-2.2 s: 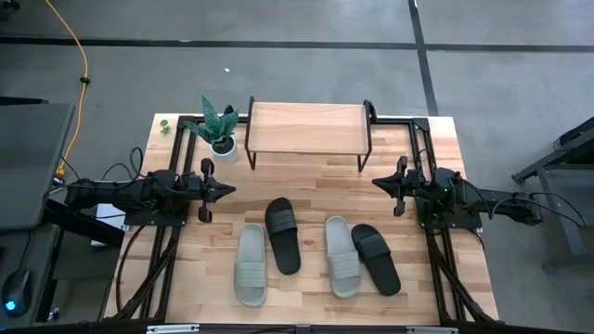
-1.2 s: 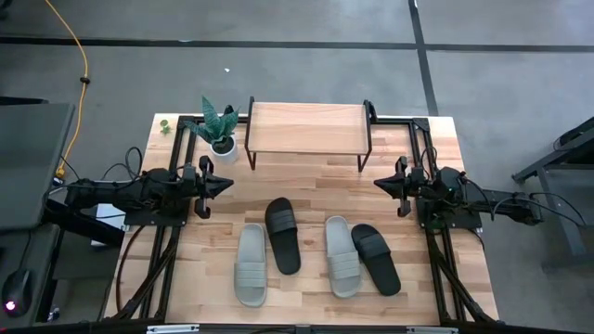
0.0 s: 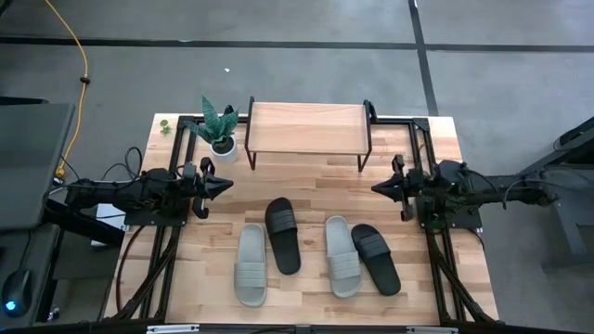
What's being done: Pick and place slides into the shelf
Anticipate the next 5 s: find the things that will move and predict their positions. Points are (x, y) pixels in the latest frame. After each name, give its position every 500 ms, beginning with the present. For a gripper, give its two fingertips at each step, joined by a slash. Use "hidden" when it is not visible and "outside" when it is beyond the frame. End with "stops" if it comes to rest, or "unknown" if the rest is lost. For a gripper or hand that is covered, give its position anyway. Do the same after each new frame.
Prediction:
robot's right gripper: (369, 189)/(369, 189) (354, 201)/(354, 201) (360, 212)/(360, 212) (366, 216)/(366, 216) (373, 225)/(373, 225) (378, 235)/(378, 235) (374, 244)/(374, 244) (380, 252)/(380, 251) (377, 260)/(380, 247) (373, 264)/(376, 250) (372, 258)/(375, 245)

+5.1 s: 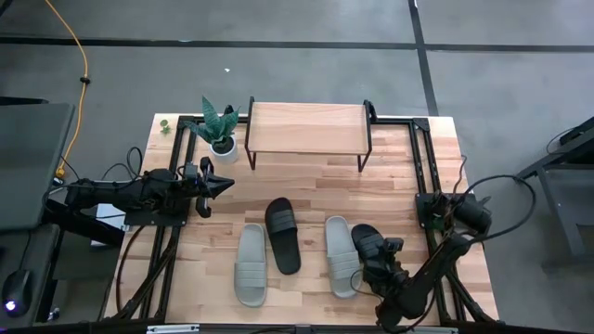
black slide sandal: (376, 259) (375, 258) (375, 257) (375, 255) (375, 249) (370, 238) (363, 224) (361, 205) (364, 183) (363, 167) (358, 156)
robot's right gripper: (372, 256)/(376, 243) (371, 253)/(375, 241) (370, 250)/(372, 244) (371, 248)/(371, 247) (375, 237)/(375, 237) (368, 227)/(368, 227) (362, 211)/(362, 211) (361, 195)/(361, 195) (366, 171)/(366, 171) (366, 157)/(366, 157) (359, 144)/(359, 144)

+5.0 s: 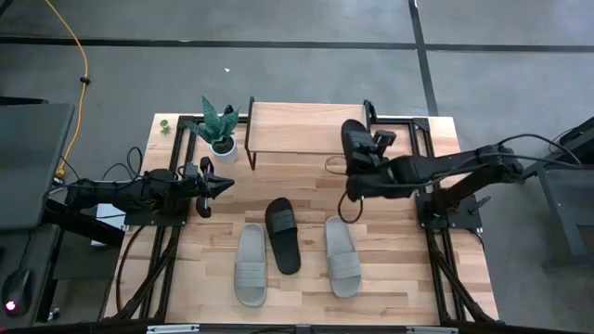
black slide sandal: (358, 156) (349, 147) (348, 136) (346, 130) (345, 129) (347, 128) (351, 127) (355, 126) stops
robot's right gripper: (359, 144)/(359, 144) (350, 131)/(350, 131) (346, 122)/(346, 122) (345, 115)/(345, 115) (343, 114)/(343, 114) (345, 113)/(345, 113) (347, 113)/(347, 113) (353, 111)/(353, 111) (352, 116)/(352, 116) (352, 120)/(352, 119) (352, 124)/(354, 116)

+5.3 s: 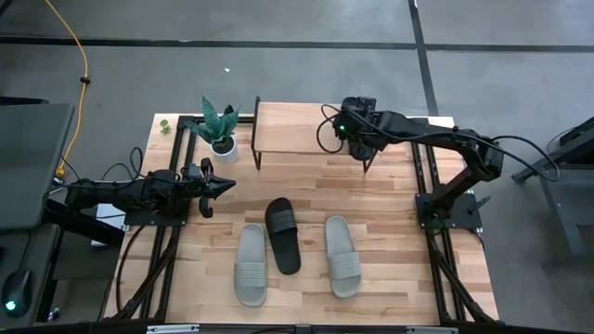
robot's right gripper: (353, 127)/(355, 118) (356, 127)/(358, 119) (345, 150)/(347, 142) (323, 176)/(323, 167) (309, 183)/(310, 175) (294, 201)/(293, 193) (291, 210)/(288, 203) (288, 209)/(286, 202) stops

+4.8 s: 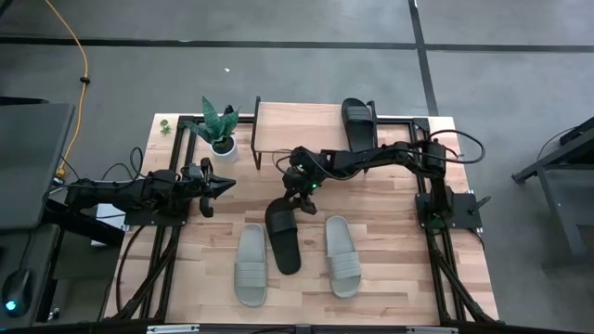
black slide sandal: (283, 235) (283, 235) (283, 242) (283, 248) (283, 250) (283, 251) (283, 251) (283, 249) (283, 245) (283, 238) (284, 229)
robot's left gripper: (236, 183)/(236, 183) (236, 183)/(236, 183) (236, 183)/(236, 183) (236, 183)/(236, 183) (236, 183)/(236, 183) (236, 183)/(236, 183) (236, 183)/(236, 183) (236, 183)/(236, 183) (236, 184)/(236, 184) (235, 195)/(235, 195) (231, 190)/(231, 190)
robot's right gripper: (285, 210)/(282, 202) (286, 216)/(283, 206) (293, 229)/(288, 222) (291, 237)/(287, 229) (291, 238)/(287, 230) (288, 233)/(288, 233) (287, 233)/(287, 233) (289, 232)/(289, 232) (290, 227)/(290, 227) (292, 222)/(292, 222) (292, 201)/(292, 201)

